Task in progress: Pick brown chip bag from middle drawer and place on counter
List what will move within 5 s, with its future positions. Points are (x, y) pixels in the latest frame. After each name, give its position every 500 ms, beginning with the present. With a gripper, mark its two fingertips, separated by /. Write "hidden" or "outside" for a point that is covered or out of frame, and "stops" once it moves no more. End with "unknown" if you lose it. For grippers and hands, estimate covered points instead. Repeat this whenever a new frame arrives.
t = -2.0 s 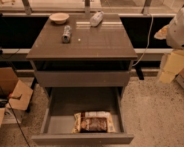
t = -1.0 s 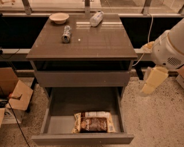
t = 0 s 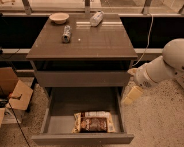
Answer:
robot gripper: (123, 104)/(128, 71) (121, 105)/(126, 73) (114, 109)/(120, 77) (106, 114)/(114, 85) (102, 119)/(111, 91) (100, 123)/(110, 98) (99, 125)/(111, 104) (99, 127)/(110, 109) (99, 127)/(109, 112) (100, 126)/(107, 115) (100, 124)/(104, 117)

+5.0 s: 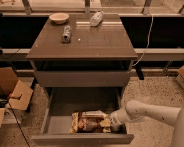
brown chip bag: (90, 122) (90, 123) (92, 122) (97, 110) (103, 98) (105, 79) (107, 60) (112, 43) (111, 38) (108, 36) (99, 30)
robot gripper: (100, 124)/(104, 117) (99, 123)/(102, 118) (98, 121)/(101, 116) (103, 106)/(105, 102) (108, 92)/(110, 87) (113, 70)/(114, 65) (118, 48)/(119, 42) (121, 27)/(122, 20) (121, 21)/(122, 13) (116, 19)/(117, 12) (106, 13)/(107, 8)

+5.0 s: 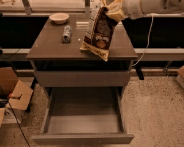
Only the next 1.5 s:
robot gripper: (106, 13)/(107, 8) (102, 14)/(103, 9) (101, 15)/(102, 8) (101, 15)/(102, 8)

